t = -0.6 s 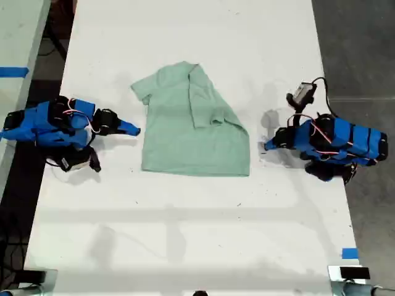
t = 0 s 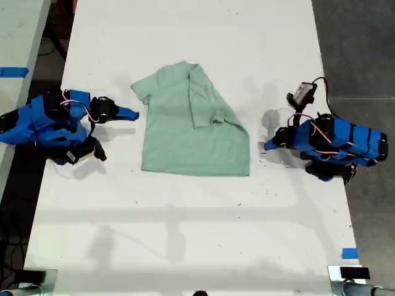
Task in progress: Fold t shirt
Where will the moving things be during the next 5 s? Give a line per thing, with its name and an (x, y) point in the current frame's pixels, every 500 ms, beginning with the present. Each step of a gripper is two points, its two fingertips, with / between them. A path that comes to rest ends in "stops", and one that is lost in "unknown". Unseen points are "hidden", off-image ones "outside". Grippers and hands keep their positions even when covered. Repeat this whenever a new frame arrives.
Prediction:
robot's left gripper: (138, 119)/(138, 119) (138, 81)/(148, 80) (137, 86)/(143, 86) (153, 79)/(153, 79) (192, 113)/(201, 113) (166, 90)/(166, 90) (140, 128)/(140, 128) stops

